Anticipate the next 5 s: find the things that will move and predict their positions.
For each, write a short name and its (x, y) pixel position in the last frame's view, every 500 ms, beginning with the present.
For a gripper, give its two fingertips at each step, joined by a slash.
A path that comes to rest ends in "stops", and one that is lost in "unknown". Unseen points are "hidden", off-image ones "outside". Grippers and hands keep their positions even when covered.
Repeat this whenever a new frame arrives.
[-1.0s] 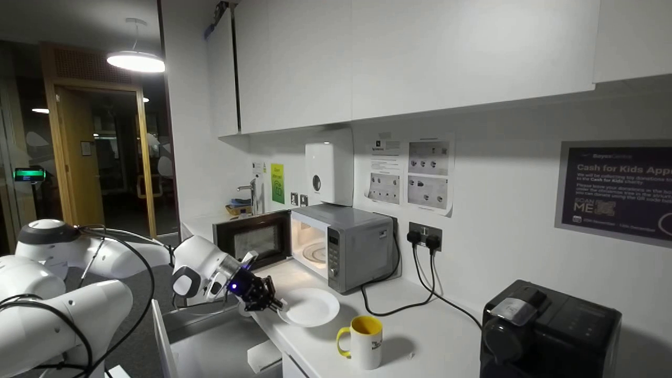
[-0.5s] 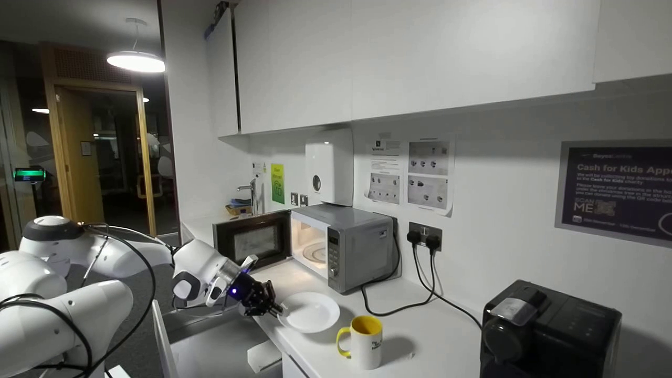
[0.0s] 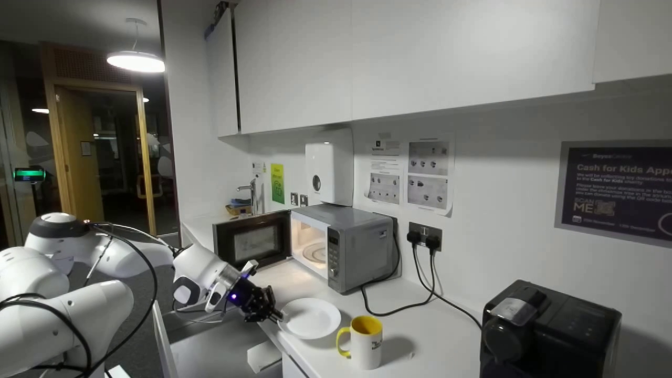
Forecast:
white plate: (310, 318) (309, 322) (309, 326) (309, 329) stops
gripper: (281, 321)/(282, 320) (281, 327)/(281, 326) (280, 330)/(280, 330) (279, 332)/(280, 331) (279, 334)/(280, 333) (280, 336)/(280, 335) (281, 335)/(282, 334) (285, 332)/(286, 331) (285, 333)/(287, 329) (282, 335)/(289, 326) (274, 338)/(291, 318)

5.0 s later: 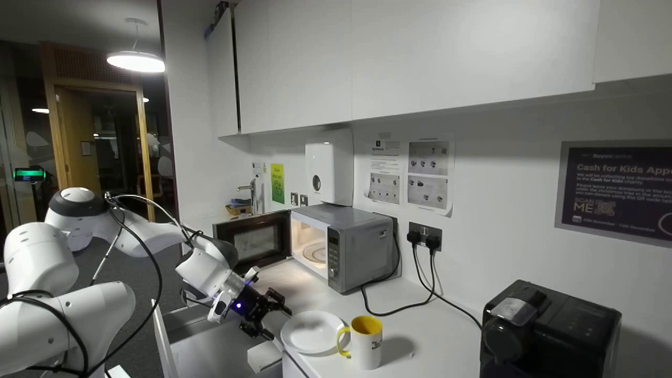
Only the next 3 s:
gripper: (274, 338)/(291, 318) (268, 324)/(286, 302) (262, 304)/(278, 283) (265, 293)/(282, 273) (265, 287)/(284, 266) (259, 269)/(276, 247) (258, 263)/(275, 240)

